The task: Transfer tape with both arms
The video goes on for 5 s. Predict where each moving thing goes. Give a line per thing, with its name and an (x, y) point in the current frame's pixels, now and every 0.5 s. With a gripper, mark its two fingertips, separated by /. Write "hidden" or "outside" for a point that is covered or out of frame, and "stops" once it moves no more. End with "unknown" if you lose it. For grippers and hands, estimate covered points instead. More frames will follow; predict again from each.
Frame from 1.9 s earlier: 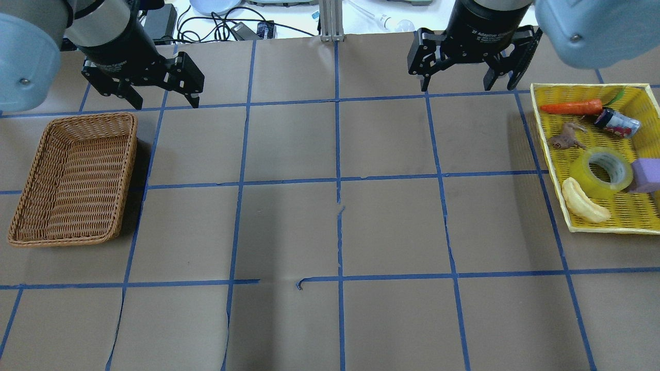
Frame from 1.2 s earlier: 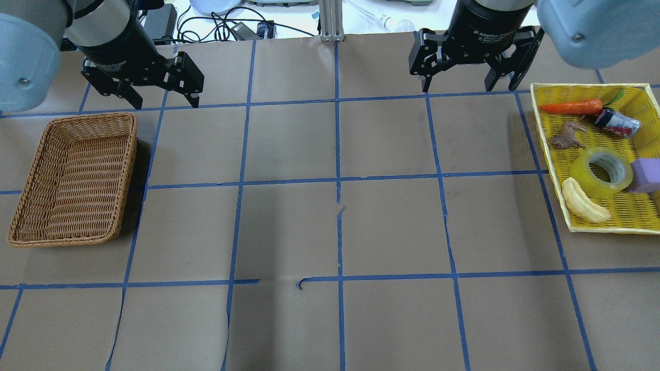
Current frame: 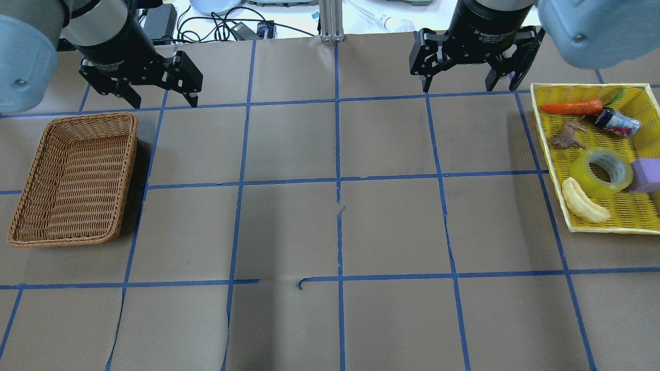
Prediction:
robot's right gripper: (427, 87)/(485, 87) (427, 87)/(485, 87) (429, 87)/(487, 86) (430, 88)/(488, 88) (445, 103)/(501, 102) (535, 113)/(588, 103) (593, 147)/(635, 136) (592, 171)/(628, 161) (581, 182)/(604, 176) (583, 179)/(595, 176) (587, 167)/(595, 165)

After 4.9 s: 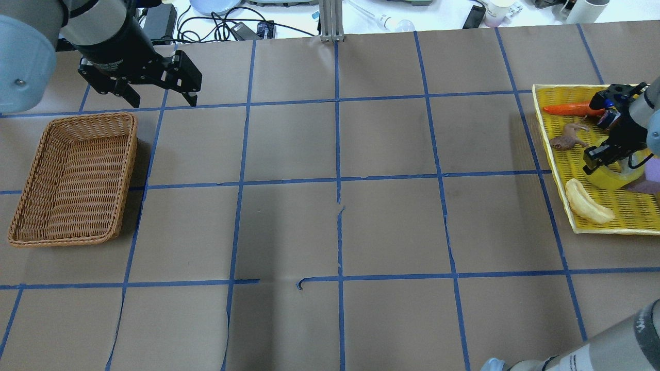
yellow tape roll: (614, 166) (556, 150) (498, 135) (412, 139) (372, 139) (354, 134) (339, 131) stops
robot's left gripper: (141, 104)/(193, 102) (141, 104)/(193, 102) (141, 103)/(193, 101) (141, 104)/(193, 102) (140, 104)/(193, 102) (138, 103)/(190, 101) (138, 103)/(190, 101) (137, 102)/(189, 100) (148, 98)/(198, 96) (198, 87)/(242, 85) (249, 96)/(288, 94)
robot's right gripper: (588, 170)/(596, 168) (558, 138)/(566, 135) (474, 131)/(484, 130) (380, 140)/(389, 140) (335, 128)/(344, 129) (319, 126)/(328, 128) (309, 115)/(340, 120) (348, 96)/(390, 96) (435, 77)/(487, 72) (469, 72)/(524, 65) (471, 67)/(529, 65)

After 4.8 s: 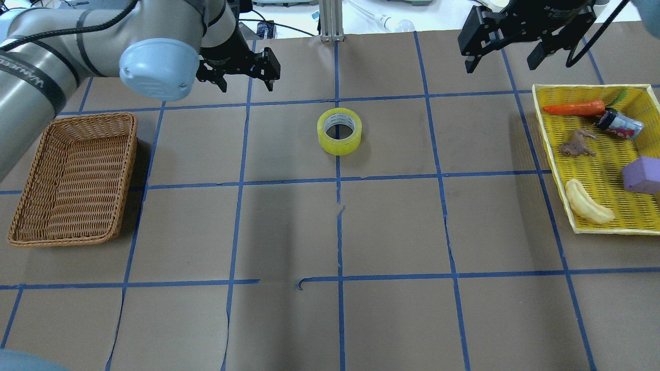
yellow tape roll: (339, 131) (339, 131) (339, 131) (338, 130) (326, 124) (231, 100) (121, 113) (88, 132) (88, 151) (88, 169) (88, 170)
robot's left gripper: (228, 88)/(270, 87) (277, 104)/(312, 103) (299, 113)/(331, 112) (309, 128)/(334, 128) (307, 122)/(314, 122) (210, 96)/(218, 96) (91, 102)/(99, 103) (57, 144)/(65, 145) (66, 163)/(74, 164) (49, 134)/(78, 139) (54, 94)/(96, 96)
robot's right gripper: (470, 68)/(527, 65) (479, 68)/(538, 65) (476, 76)/(534, 72) (457, 80)/(514, 74) stops

